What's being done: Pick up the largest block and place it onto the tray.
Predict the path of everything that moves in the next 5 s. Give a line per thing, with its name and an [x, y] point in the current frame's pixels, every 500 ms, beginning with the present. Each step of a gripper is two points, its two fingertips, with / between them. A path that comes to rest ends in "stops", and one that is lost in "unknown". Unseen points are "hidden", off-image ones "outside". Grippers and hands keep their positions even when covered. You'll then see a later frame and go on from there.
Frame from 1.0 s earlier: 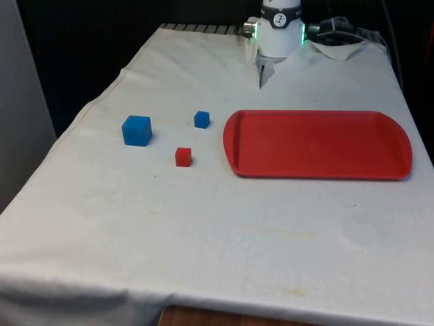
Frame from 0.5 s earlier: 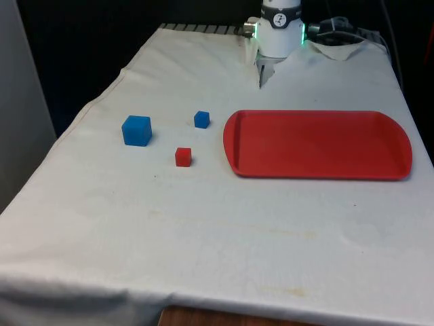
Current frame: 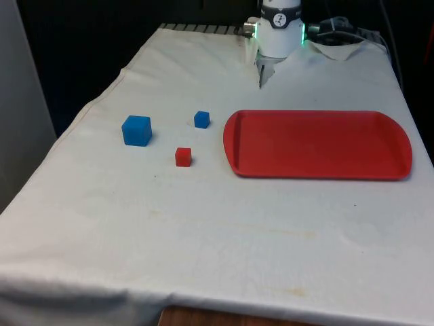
large blue block: [137, 130] [137, 130] [137, 130] [137, 130] [137, 130] [137, 130] [137, 130] [137, 130] [135, 127] [130, 122] [126, 117]
gripper: [201, 8]/[258, 9] [174, 18]/[229, 24] [150, 37]/[197, 45] [134, 59]/[179, 67] [123, 79]/[166, 87] [120, 93]/[163, 98] [117, 104]/[158, 109] [113, 115]/[154, 119] [111, 120]/[149, 123] [112, 120]/[145, 123] [112, 120]/[141, 123]

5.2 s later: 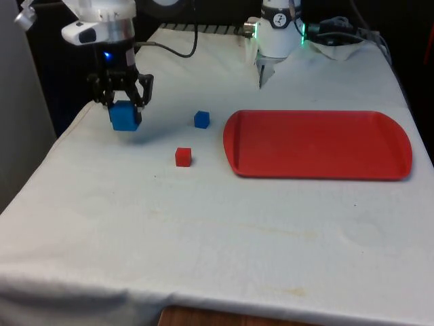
large blue block: [125, 115] [140, 108] [159, 111] [176, 111] [189, 104] [207, 95] [230, 97] [253, 109] [276, 122] [292, 131] [299, 135]
gripper: [112, 120]/[139, 123] [128, 113]/[155, 115] [146, 116]/[174, 118] [162, 117]/[190, 119] [175, 110]/[204, 112] [192, 102]/[223, 102] [215, 104]/[245, 104] [238, 115]/[267, 116] [261, 127]/[290, 127] [277, 135]/[308, 135] [281, 137]/[320, 138]

